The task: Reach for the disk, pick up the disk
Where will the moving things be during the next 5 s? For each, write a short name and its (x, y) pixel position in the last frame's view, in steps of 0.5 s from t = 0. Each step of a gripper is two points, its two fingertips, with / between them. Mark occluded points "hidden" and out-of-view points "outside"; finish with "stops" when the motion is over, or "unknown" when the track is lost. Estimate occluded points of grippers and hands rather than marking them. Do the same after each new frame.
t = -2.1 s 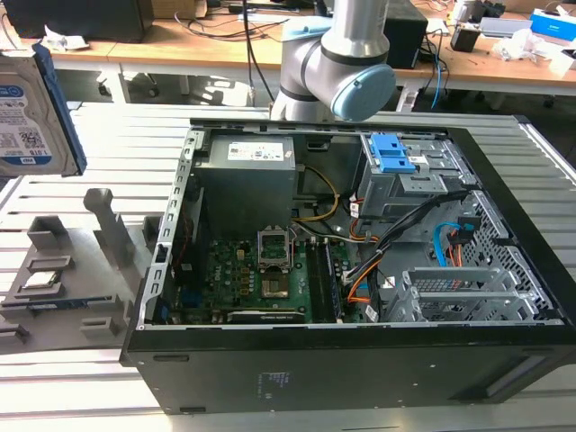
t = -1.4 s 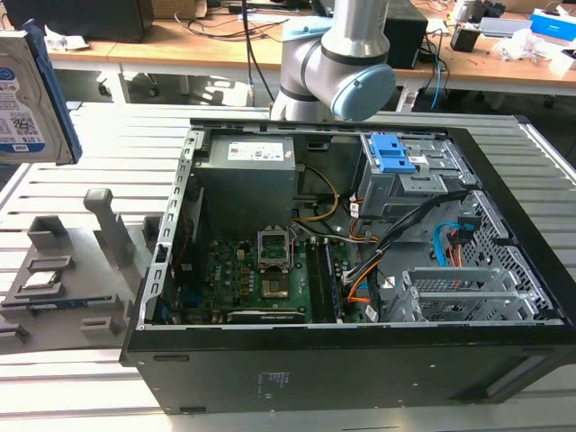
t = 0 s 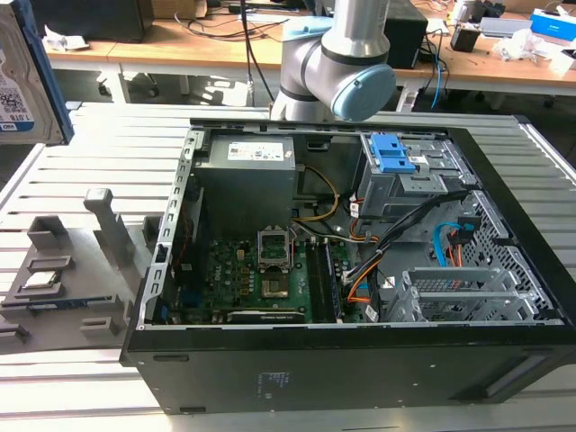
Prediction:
hard disk in blue caddy: (1, 78) (3, 74) (4, 72) (5, 71) (19, 71) (32, 72) (45, 72) (61, 73) (78, 74) (97, 74) (115, 75)
gripper: outside outside outside outside outside outside (5, 31)/outside (19, 32)/(9, 43) (40, 32)/(30, 44) (59, 33)/(50, 44) (79, 34)/(71, 45)

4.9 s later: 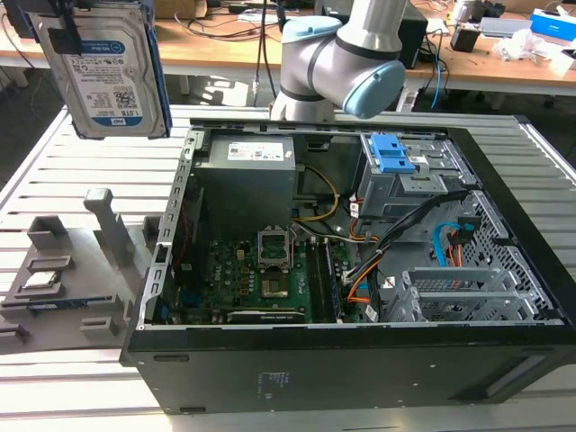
hard disk in blue caddy: (112, 75) (127, 75) (143, 76) (162, 76) (178, 77) (194, 77) (209, 77) (222, 77) (234, 77) (248, 78) (260, 78)
gripper: (76, 34)/(68, 45) (92, 34)/(85, 45) (111, 35)/(105, 46) (131, 36)/(126, 47) (152, 36)/(148, 48) (165, 37)/(162, 48) (181, 37)/(178, 49) (194, 38)/(192, 49) (212, 39)/(211, 50) (227, 39)/(227, 51) (240, 40)/(240, 51)

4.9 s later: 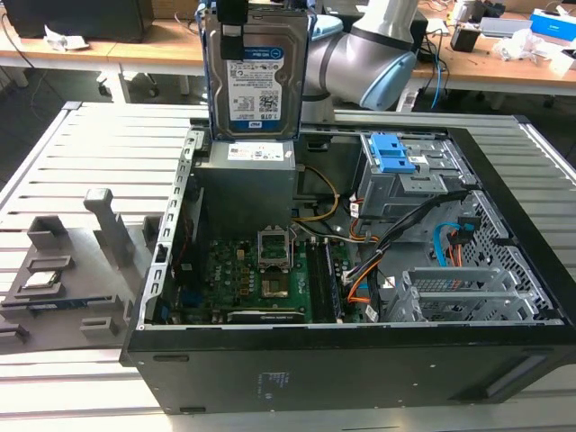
hard disk in blue caddy: (256, 78) (273, 79) (288, 79) (303, 80) (317, 80) (332, 81) (347, 81) (362, 82) (373, 82) (384, 83) (389, 83)
gripper: (237, 40)/(238, 51) (254, 41)/(256, 52) (271, 41)/(273, 53) (286, 42)/(289, 53) (299, 43)/(303, 54) (315, 43)/(319, 55) (330, 44)/(335, 55) (346, 45)/(352, 56) (357, 45)/(363, 57) (368, 46)/(375, 57) (376, 46)/(383, 58)

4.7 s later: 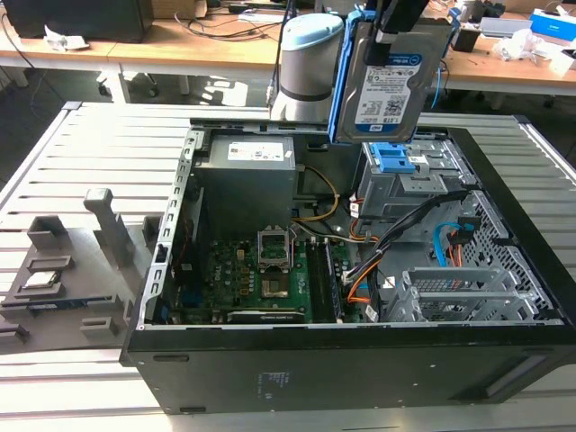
hard disk in blue caddy: (387, 83) (390, 84) (394, 86) (397, 90) (399, 94) (401, 98) (403, 101) (405, 105) (407, 109) (409, 112) (411, 116)
gripper: (373, 46)/(380, 57) (376, 46)/(383, 58) (378, 49)/(385, 61) (379, 53)/(387, 64) (382, 57)/(389, 69) (384, 60)/(391, 73) (385, 63)/(393, 75) (386, 65)/(395, 78) (388, 68)/(396, 81) (390, 72)/(398, 86) (392, 76)/(401, 90)

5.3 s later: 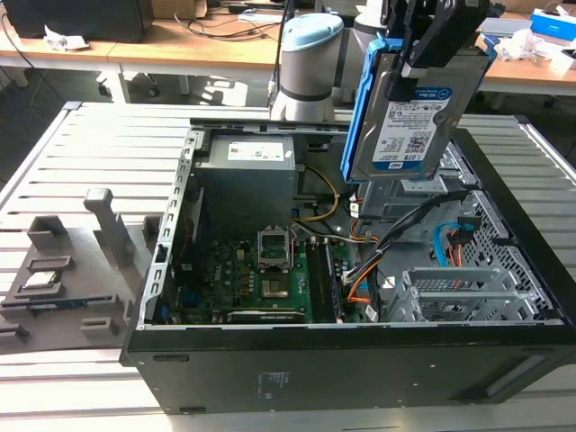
hard disk in blue caddy: (412, 119) (414, 122) (416, 126) (418, 129) (420, 133) (422, 136) (424, 140) (426, 144) (428, 148) (430, 152) (432, 157)
gripper: (393, 77)/(402, 92) (395, 81)/(404, 96) (396, 83)/(406, 99) (398, 87)/(408, 102) (400, 90)/(410, 106) (401, 93)/(412, 110) (404, 98)/(414, 115) (405, 101)/(416, 118) (407, 104)/(418, 122) (409, 107)/(420, 126) (411, 112)/(423, 131)

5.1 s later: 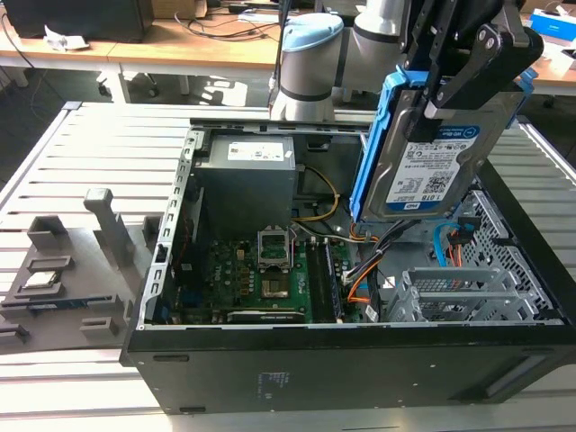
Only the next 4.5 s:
hard disk in blue caddy: (433, 158) (435, 163) (438, 168) (440, 173) (443, 178) (446, 184) (449, 190) (453, 196) (456, 202) (458, 206)
gripper: (412, 112)/(423, 132) (414, 117)/(426, 136) (416, 121)/(429, 141) (419, 125)/(431, 146) (421, 130)/(434, 151) (425, 136)/(438, 159) (427, 141)/(441, 164) (430, 147)/(445, 171) (433, 152)/(448, 177) (437, 158)/(452, 184)

